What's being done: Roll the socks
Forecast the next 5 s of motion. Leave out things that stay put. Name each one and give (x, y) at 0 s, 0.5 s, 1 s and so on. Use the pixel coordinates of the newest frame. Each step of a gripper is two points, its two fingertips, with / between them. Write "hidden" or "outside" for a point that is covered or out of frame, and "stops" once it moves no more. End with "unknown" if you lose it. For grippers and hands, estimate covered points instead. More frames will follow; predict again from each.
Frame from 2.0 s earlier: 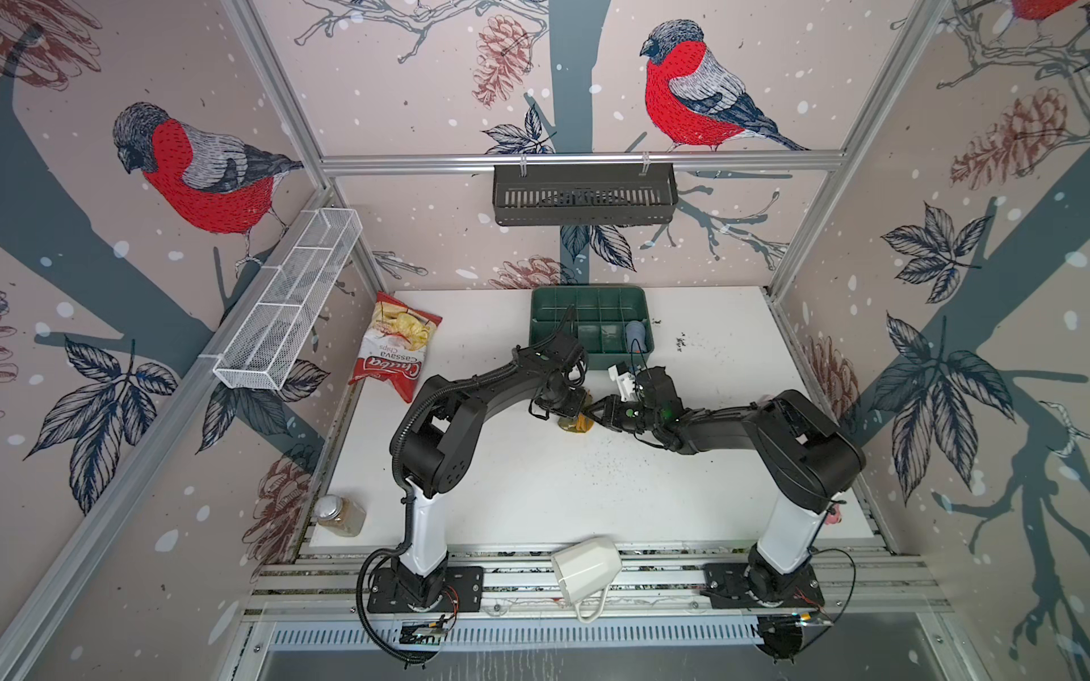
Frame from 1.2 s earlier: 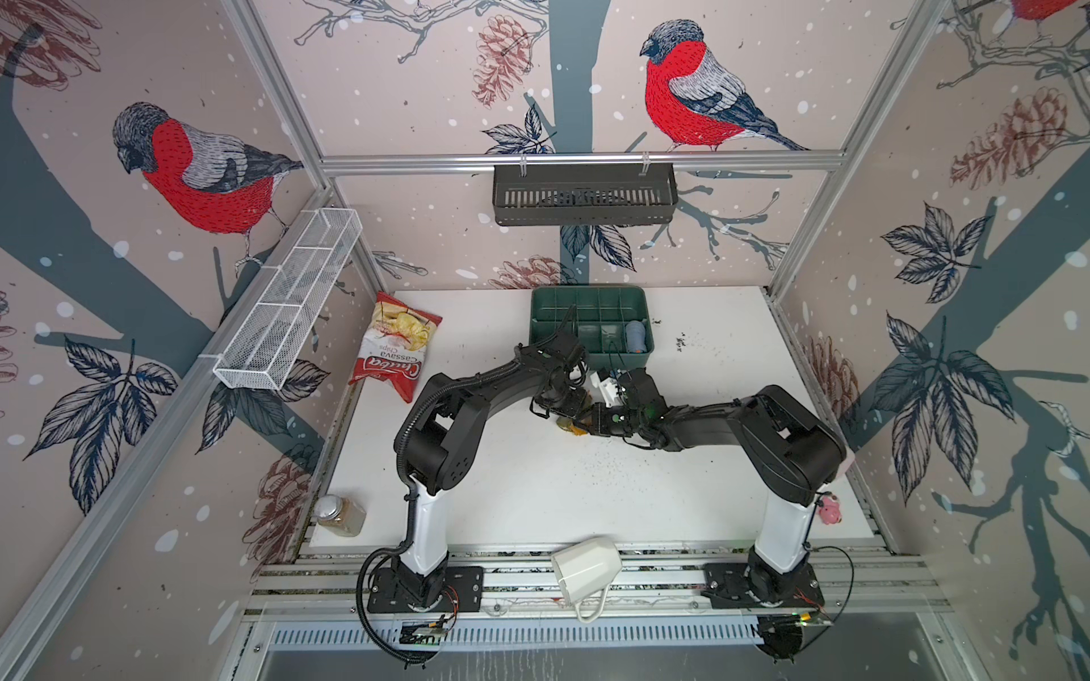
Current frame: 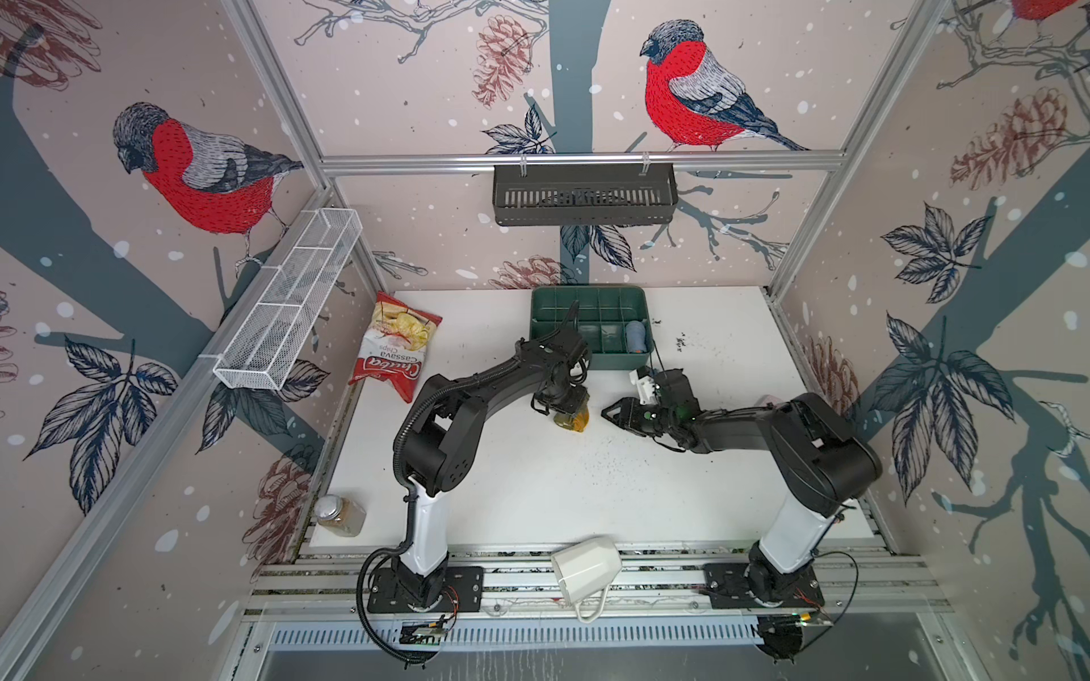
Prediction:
yellow rolled sock: (574, 415) (593, 385) (620, 320) (621, 314) (621, 318) (610, 330) (615, 332) (614, 334) (612, 336) (607, 342) (598, 361)
green compartment tray: (591, 327) (591, 327) (591, 327) (591, 327) (591, 327) (591, 327) (591, 327) (590, 327) (587, 329) (582, 333) (576, 348)
blue rolled sock: (635, 335) (635, 335) (635, 335) (635, 335) (635, 335) (635, 335) (635, 335) (634, 336) (631, 338) (628, 343) (622, 360)
robot's left gripper: (569, 408)/(573, 409) (589, 377)/(593, 379) (612, 323)/(616, 324) (615, 313)/(618, 313) (619, 319)/(621, 319) (604, 332)/(607, 332) (609, 336)/(613, 337) (608, 337)/(612, 338) (605, 339)/(608, 339) (604, 343)/(607, 344) (594, 360)/(598, 362)
robot's right gripper: (602, 413)/(612, 417) (642, 386)/(653, 391) (656, 372)/(667, 377) (663, 369)/(674, 375) (668, 370)/(679, 376) (669, 375)/(680, 381) (664, 337)/(675, 344) (649, 321)/(660, 325) (644, 323)/(653, 325) (642, 329)/(643, 329) (636, 348)/(637, 348)

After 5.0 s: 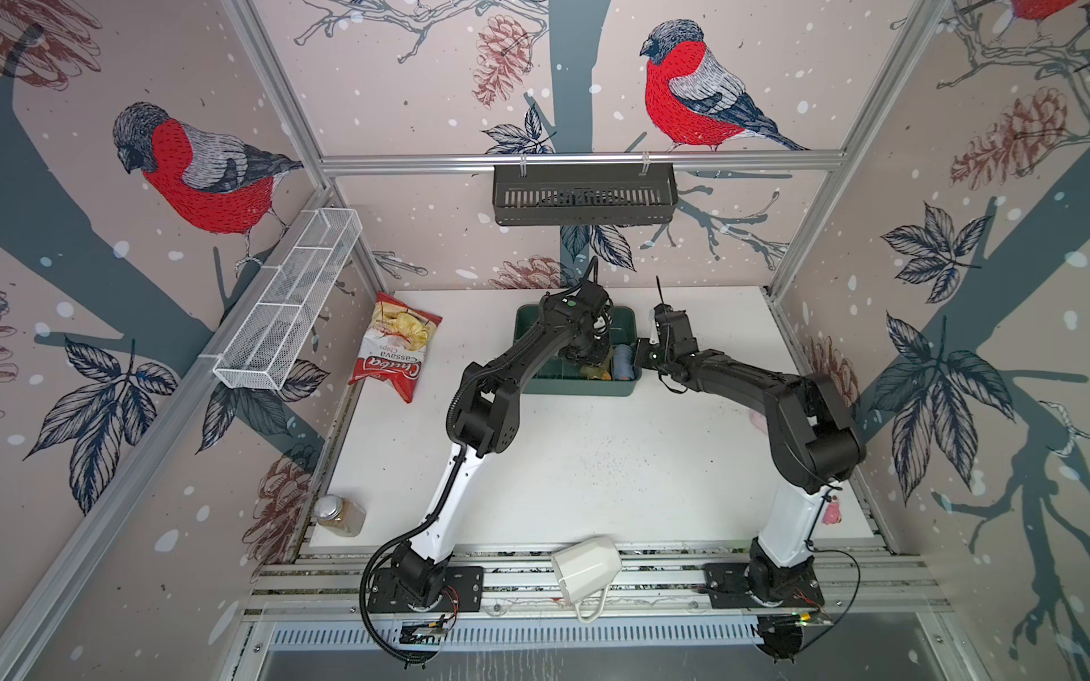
yellow rolled sock: (598, 363) (599, 381) stops
robot's left gripper: (593, 362)/(597, 363) (599, 374)/(603, 376) (600, 385)/(604, 387) (601, 390)/(605, 391) (603, 389)/(609, 390) (601, 387)/(612, 389) (600, 385)/(617, 388) (591, 375)/(610, 378) (557, 351)/(569, 352) (490, 365)/(506, 363) (483, 368)/(498, 365)
robot's right gripper: (636, 350)/(638, 350) (638, 365)/(639, 366) (639, 368)/(640, 368) (638, 368)/(639, 368) (637, 367)/(638, 367) (637, 367)/(639, 367) (632, 367)/(644, 369) (631, 364)/(646, 367) (637, 353)/(644, 353) (618, 361)/(618, 361) (614, 366)/(614, 366)

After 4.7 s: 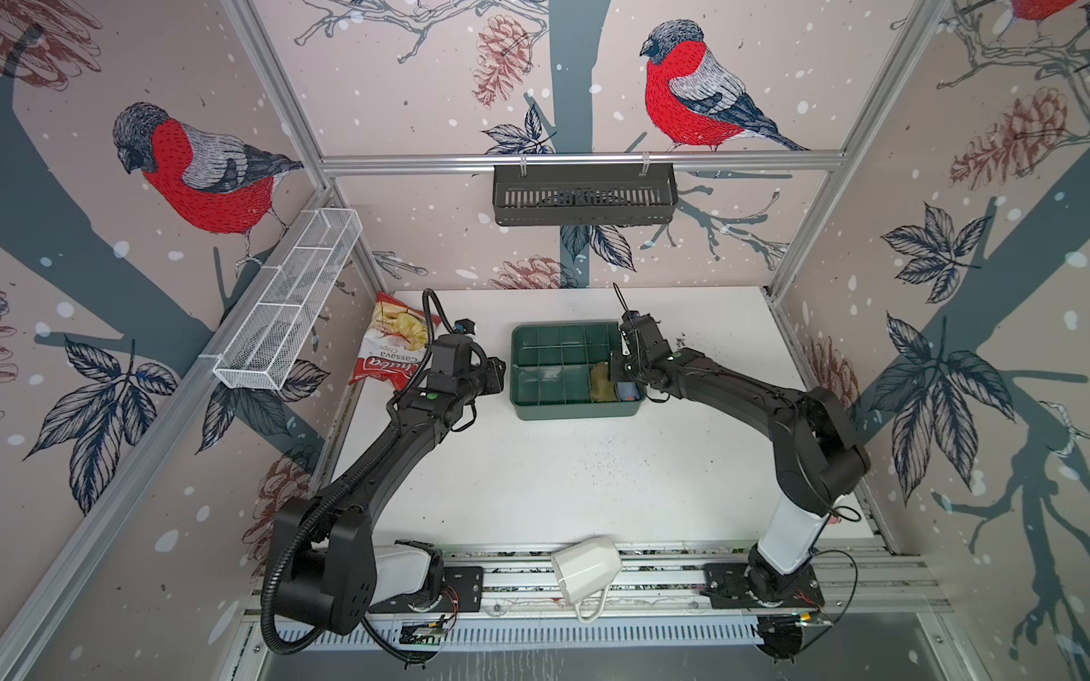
robot's left gripper: (489, 367)/(504, 364) (479, 367)/(495, 364) (476, 367)/(492, 364) (478, 366)/(494, 363) (478, 365)/(495, 362) (477, 365)/(494, 363) (476, 366)/(493, 363) (468, 371)/(488, 367) (449, 365)/(479, 359) (414, 379)/(455, 367) (411, 401)/(452, 392)
robot's right gripper: (615, 363)/(615, 363) (610, 368)/(611, 368) (606, 370)/(607, 370) (606, 365)/(611, 365) (593, 388)/(594, 388) (597, 395)/(598, 395) (594, 393)/(598, 392) (646, 356)/(659, 357) (736, 364)/(762, 376) (749, 375)/(776, 390) (745, 377)/(773, 392)

